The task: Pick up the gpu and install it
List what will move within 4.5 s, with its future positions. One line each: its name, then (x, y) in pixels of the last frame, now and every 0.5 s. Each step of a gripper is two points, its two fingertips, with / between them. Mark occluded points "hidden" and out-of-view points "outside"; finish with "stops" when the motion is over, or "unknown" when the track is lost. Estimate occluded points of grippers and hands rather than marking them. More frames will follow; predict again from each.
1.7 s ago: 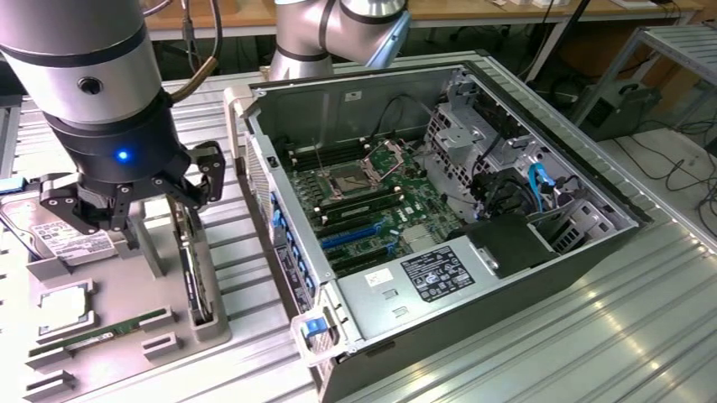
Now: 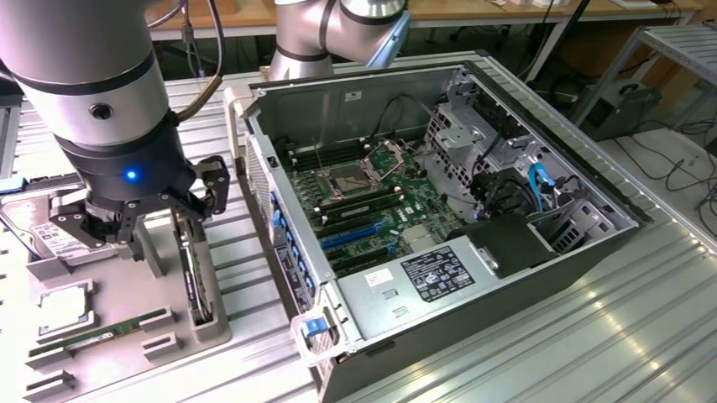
gripper: (199, 237)/(144, 253) (202, 240)/(148, 256) (203, 241)/(149, 258) (203, 242)/(149, 259) (203, 243)/(150, 260) (204, 245)/(151, 261) stops

